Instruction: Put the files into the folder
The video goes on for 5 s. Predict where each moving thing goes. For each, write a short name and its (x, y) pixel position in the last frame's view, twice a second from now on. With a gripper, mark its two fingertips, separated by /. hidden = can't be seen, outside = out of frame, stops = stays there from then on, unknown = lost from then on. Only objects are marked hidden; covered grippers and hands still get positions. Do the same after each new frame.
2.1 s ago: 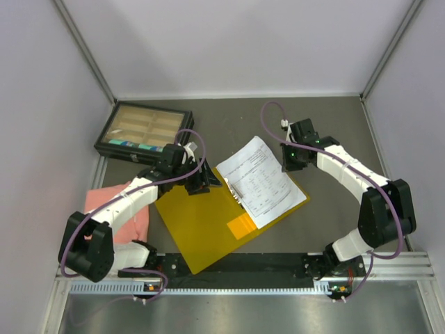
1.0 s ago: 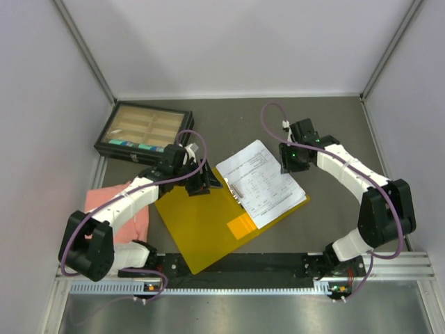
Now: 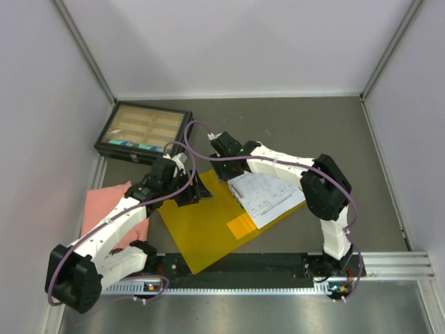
white printed paper sheets: (260, 184) (260, 184) (260, 184) (260, 184) (261, 186) (262, 189) (261, 190) (261, 194) stops
robot's left gripper: (199, 200)/(212, 195) (198, 202)/(211, 198) (199, 203)/(211, 198) (204, 202)/(215, 198) (203, 192)/(216, 187) (193, 195)/(207, 190) (195, 182)/(201, 178) (206, 187)/(209, 184) (209, 193)/(211, 190) (209, 194)/(211, 191) (213, 191)/(217, 186)
robot's right gripper: (220, 180)/(230, 176) (221, 183)/(228, 180) (223, 181)/(226, 180) (224, 180)/(226, 180) (226, 178)/(227, 178) (225, 178)/(227, 177) (226, 180)/(227, 179) (226, 182)/(227, 181) (221, 182)/(224, 181) (219, 185)/(222, 184) (223, 183)/(233, 183)

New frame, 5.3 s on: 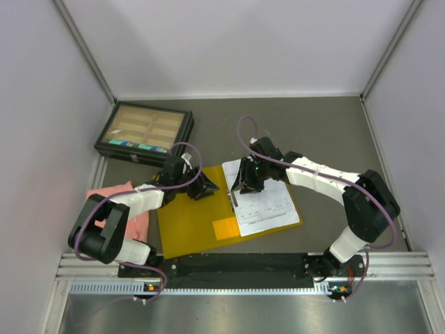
white printed paper sheets: (261, 195) (261, 195) (261, 195) (261, 195) (257, 187) stops
robot's left gripper: (214, 192)/(218, 188) (214, 194)/(219, 190) (213, 194)/(218, 190) (213, 195)/(218, 191) (219, 189)/(225, 185) (223, 192)/(225, 191) (224, 191)/(224, 191) (226, 189)/(226, 189) (226, 189)/(226, 189) (227, 188)/(227, 188) (221, 189)/(229, 187)
robot's right gripper: (232, 189)/(240, 192) (230, 191)/(235, 195) (227, 192)/(231, 196) (227, 195)/(229, 196) (229, 198)/(229, 198) (229, 199)/(229, 199) (231, 202)/(232, 202) (236, 203)/(236, 203) (237, 204)/(237, 204) (236, 206)/(236, 206) (232, 204)/(232, 204)

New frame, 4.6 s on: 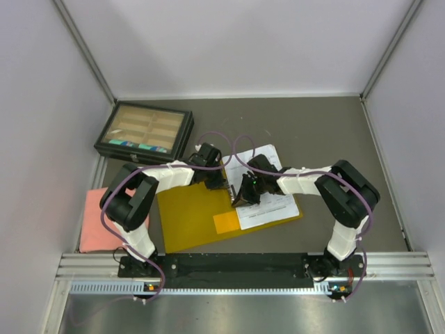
yellow folder: (225, 198) (221, 197) (219, 197) (220, 197) (220, 197) (223, 198) (223, 198) (223, 198) (224, 196) (226, 190) (236, 177)
white printed paper sheets: (259, 186) (255, 184) (253, 183) (254, 183) (254, 183) (257, 182) (257, 182) (257, 182) (257, 182) (258, 179) (263, 172)
robot's left gripper: (227, 187)/(227, 187) (218, 189)/(226, 187) (218, 203)/(218, 203) (227, 201)/(227, 201) (220, 201)/(223, 200) (179, 189)/(198, 182) (153, 199)/(173, 185) (152, 202)/(169, 184) (151, 202)/(168, 183) (151, 202)/(167, 183) (150, 192)/(168, 176)
robot's right gripper: (234, 206)/(234, 206) (231, 204)/(231, 204) (229, 203)/(230, 203) (229, 202)/(230, 203) (230, 202)/(233, 204) (233, 200)/(243, 202) (219, 218)/(232, 203) (219, 251)/(223, 229) (210, 247)/(212, 231) (209, 234)/(209, 234) (229, 219)/(229, 218)

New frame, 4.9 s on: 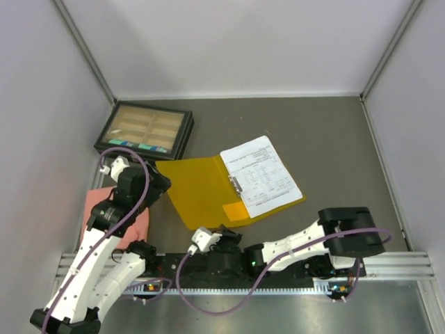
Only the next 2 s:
yellow folder: (229, 184) (256, 158) (280, 148) (292, 136) (293, 131)
white printed paper sheets: (261, 176) (269, 160) hidden hidden hidden
robot's left gripper: (149, 196)/(167, 180) (155, 189)/(173, 175) (163, 187)/(181, 174) (170, 189)/(187, 176) (176, 191)/(194, 181)
robot's right gripper: (221, 224)/(221, 224) (253, 197)/(253, 197) (292, 179)/(292, 179) (317, 149)/(317, 149) (329, 140)/(339, 156)

